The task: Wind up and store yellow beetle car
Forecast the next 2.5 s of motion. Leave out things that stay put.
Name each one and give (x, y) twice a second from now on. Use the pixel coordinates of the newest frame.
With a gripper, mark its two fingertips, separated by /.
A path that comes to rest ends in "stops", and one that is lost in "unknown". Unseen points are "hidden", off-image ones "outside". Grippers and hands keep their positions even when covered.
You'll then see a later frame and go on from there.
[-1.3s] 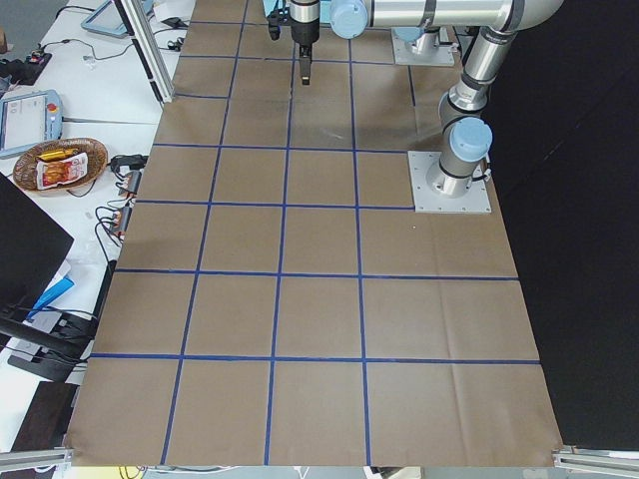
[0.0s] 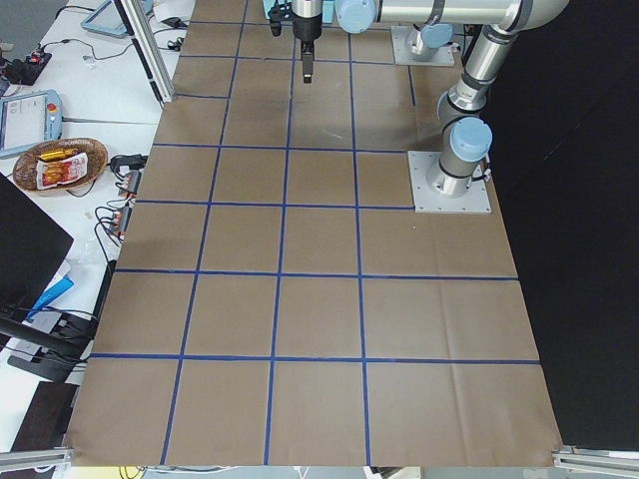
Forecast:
robot's right gripper: outside outside (310, 3)/outside outside stops

